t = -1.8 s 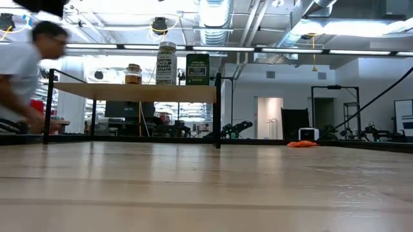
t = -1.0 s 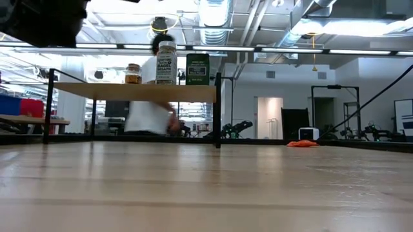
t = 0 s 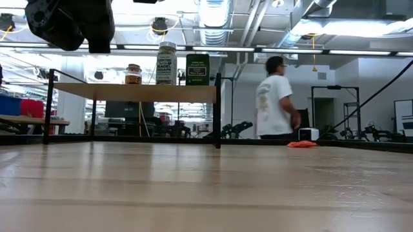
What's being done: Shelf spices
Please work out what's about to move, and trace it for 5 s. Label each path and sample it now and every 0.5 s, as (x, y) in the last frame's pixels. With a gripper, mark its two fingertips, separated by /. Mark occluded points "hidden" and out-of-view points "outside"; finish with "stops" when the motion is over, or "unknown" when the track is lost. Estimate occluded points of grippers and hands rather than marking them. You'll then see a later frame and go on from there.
green-labelled oregano jar: hidden hidden (156, 30) (165, 36) hidden hidden hidden hidden hidden hidden hidden
robot's left gripper: outside outside (157, 45)/(126, 31) (170, 66)/(149, 49) (191, 49)/(175, 45) outside outside outside outside outside outside
robot's right gripper: outside outside (213, 12)/(193, 25) (208, 28)/(191, 28) (224, 25)/(208, 31) outside outside outside outside outside outside

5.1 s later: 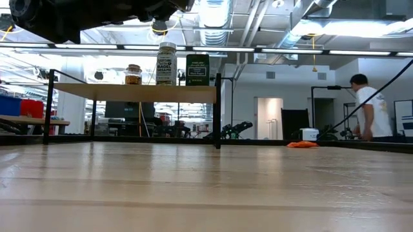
green-labelled oregano jar: hidden hidden hidden hidden hidden (231, 12) (231, 13) (232, 16) (231, 18) (230, 17) (231, 21)
robot's left gripper: outside outside outside outside (208, 2)/outside outside outside outside (222, 2)/outside stops
robot's right gripper: outside outside outside outside outside (221, 10)/outside (221, 16)/(228, 5) (222, 21)/(228, 9) (219, 19)/(226, 8) (219, 25)/(226, 14) (220, 29)/(227, 19)

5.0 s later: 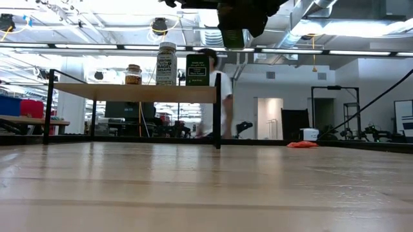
green-labelled oregano jar: (231, 21) (232, 29) (232, 31) (232, 33) (231, 35) (229, 38) (228, 40) (229, 39) (229, 38) (230, 39) (234, 46)
robot's left gripper: (224, 1)/outside outside outside (218, 7)/(233, 0) (223, 15)/(239, 6) (223, 20)/(237, 13) (213, 20)/(227, 18) (217, 18)/(231, 14) (215, 9)/(231, 5) (222, 17)/(237, 8) (230, 28)/(246, 21)
robot's right gripper: (220, 29)/(227, 19) (221, 37)/(227, 26) (222, 38)/(227, 28) (221, 38)/(227, 27) (221, 38)/(226, 28) (218, 38)/(223, 29) (217, 39)/(224, 32) (216, 40)/(224, 33) (217, 40)/(224, 34) (217, 42)/(225, 35) (223, 53)/(229, 46)

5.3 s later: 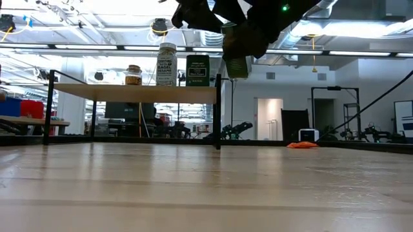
green-labelled oregano jar: (236, 51) (236, 55) (232, 57) (241, 75) (242, 105) (240, 121) (240, 122) (240, 122) (236, 121) (230, 121) (226, 121)
robot's left gripper: (229, 35)/(245, 28) (234, 35)/(242, 31) (233, 29)/(238, 26) (224, 30)/(229, 26) (219, 39)/(225, 35) (216, 42)/(222, 38) (216, 45)/(222, 41) (213, 47)/(217, 42) (206, 57)/(210, 53) (207, 59)/(212, 55) (207, 60)/(211, 56)
robot's right gripper: (223, 53)/(230, 45) (222, 52)/(229, 45) (219, 54)/(226, 49) (235, 81)/(239, 83) (233, 115)/(238, 115) (225, 123)/(234, 121) (228, 106)/(234, 106) (246, 65)/(250, 69) (263, 110)/(263, 110) (251, 105)/(251, 105) (252, 106)/(252, 106)

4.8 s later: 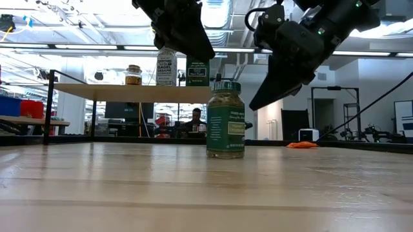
robot's left gripper: (207, 60)/(212, 56) (207, 58)/(210, 47) (219, 71)/(230, 58) (223, 73)/(235, 60) (219, 90)/(233, 79) (229, 76)/(246, 58) (217, 75)/(235, 59) (211, 89)/(229, 76) (224, 83)/(243, 66) (222, 84)/(242, 68) (213, 88)/(231, 75)
robot's right gripper: (252, 107)/(252, 107) (255, 110)/(256, 110) (273, 122)/(273, 122) (276, 123)/(276, 123) (279, 125)/(279, 125) (284, 128)/(284, 128) (305, 133)/(305, 133) (326, 91)/(326, 91) (339, 64)/(339, 64) (341, 67)/(341, 67) (315, 96)/(315, 96)

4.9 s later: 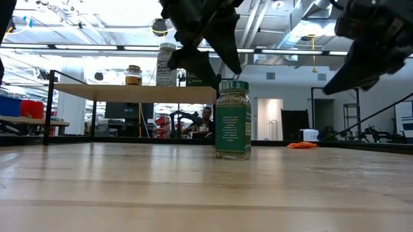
green-labelled oregano jar: (234, 121) (234, 121) (226, 120) (219, 117) (231, 119) stops
robot's left gripper: (218, 86)/(236, 72) (211, 89)/(228, 78) (204, 92)/(219, 80) (192, 91)/(203, 74) (198, 81)/(210, 65) (211, 72)/(221, 53) (221, 64)/(229, 43) (224, 66)/(237, 46) stops
robot's right gripper: (325, 91)/(325, 91) (279, 115)/(279, 115) (239, 124)/(239, 125) (247, 132)/(247, 132) (249, 134)/(249, 134) (254, 140)/(254, 140) (302, 110)/(302, 110) (319, 94)/(319, 94) stops

